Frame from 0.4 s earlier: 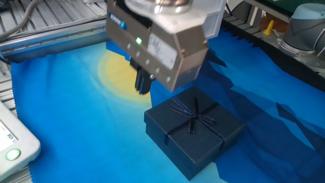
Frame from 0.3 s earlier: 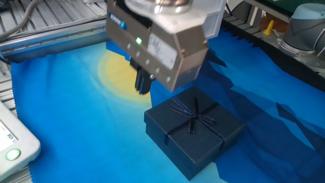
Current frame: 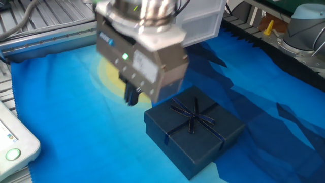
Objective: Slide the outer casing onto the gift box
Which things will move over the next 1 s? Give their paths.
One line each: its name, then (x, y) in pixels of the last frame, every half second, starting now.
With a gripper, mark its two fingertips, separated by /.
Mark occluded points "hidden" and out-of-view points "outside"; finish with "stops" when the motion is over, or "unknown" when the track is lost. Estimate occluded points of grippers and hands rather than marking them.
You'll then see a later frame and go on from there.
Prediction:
robot gripper: (128, 103)/(132, 105) (138, 110)/(142, 113) (154, 103)/(158, 105)

